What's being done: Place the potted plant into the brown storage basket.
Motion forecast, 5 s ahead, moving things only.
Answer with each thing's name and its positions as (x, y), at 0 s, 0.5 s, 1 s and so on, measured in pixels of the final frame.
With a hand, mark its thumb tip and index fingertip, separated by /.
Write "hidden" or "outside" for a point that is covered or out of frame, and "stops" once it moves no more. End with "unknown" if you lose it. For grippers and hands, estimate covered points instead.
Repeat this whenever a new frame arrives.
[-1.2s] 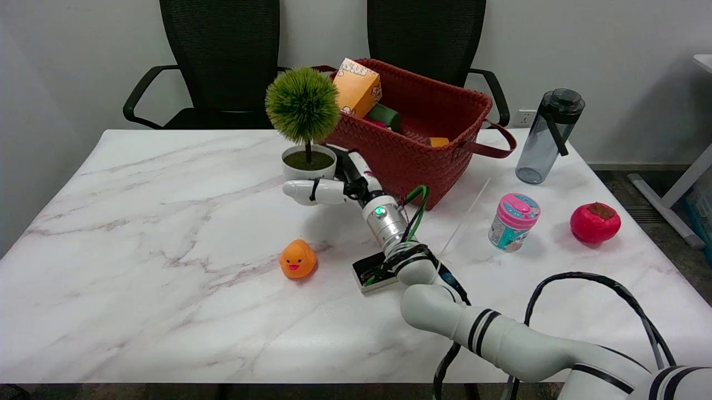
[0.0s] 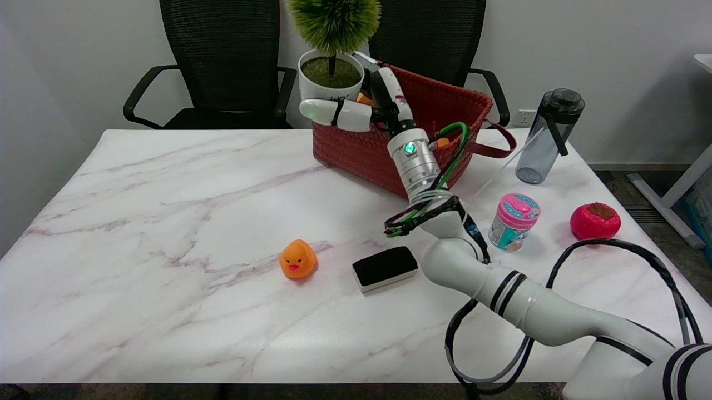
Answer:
small green plant in white pot: (333, 46) (356, 33) (374, 25) (378, 33) (371, 57) (367, 78) (388, 104) (401, 120) stops
white five-fingered robot hand: (301, 108)/(346, 51) (326, 87)/(369, 35) (349, 71)/(389, 24) (362, 78)/(400, 35) (369, 88)/(402, 40) (377, 98)/(406, 44) (384, 113)/(419, 46) (389, 114)/(430, 41) (407, 69)/(452, 15) (442, 24)/(490, 0) (418, 32)/(469, 0)

